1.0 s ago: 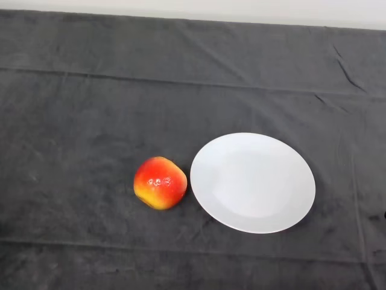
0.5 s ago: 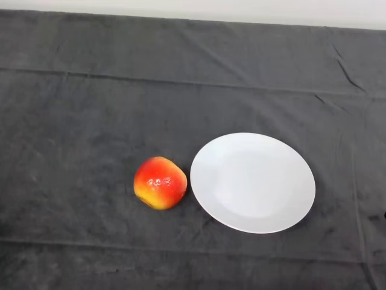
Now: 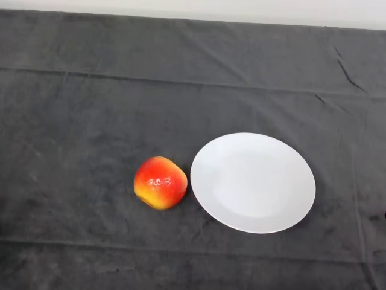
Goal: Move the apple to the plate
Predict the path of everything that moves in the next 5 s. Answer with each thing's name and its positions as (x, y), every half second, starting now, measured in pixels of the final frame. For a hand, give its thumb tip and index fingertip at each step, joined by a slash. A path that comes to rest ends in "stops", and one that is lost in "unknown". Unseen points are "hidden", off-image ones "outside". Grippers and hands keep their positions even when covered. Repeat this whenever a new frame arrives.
red and yellow apple: (160, 183) (160, 183) (160, 183) (160, 183) (160, 183) (160, 183) (160, 183) (168, 175) (169, 158) (189, 127) (223, 140)
black robot hand: outside (27, 173)/(0, 76) (71, 171)/(0, 68) (114, 176)/(1, 69) (165, 199)/(81, 83) (185, 210)/(123, 91) (195, 216)/(138, 108) (198, 200)/(186, 143) (197, 184)/(189, 125) (217, 155)/(209, 92) (249, 172)/(249, 108)

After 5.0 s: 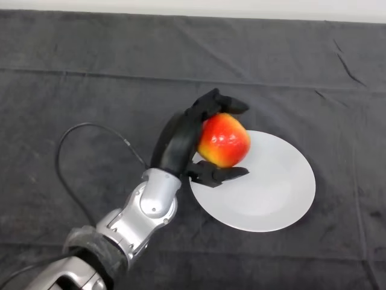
red and yellow apple: (223, 140) (244, 158) (246, 175) (244, 178) (241, 175) (229, 155) (244, 134) (238, 141) (227, 150) (241, 145) (228, 147)
black robot hand: (249, 172)/(249, 108) (267, 192)/(273, 127) (267, 210)/(277, 148) (265, 216)/(271, 134) (250, 212)/(248, 89) (215, 166)/(180, 40) (177, 126)/(108, 0) (118, 121)/(16, 0) (37, 130)/(0, 21) outside outside

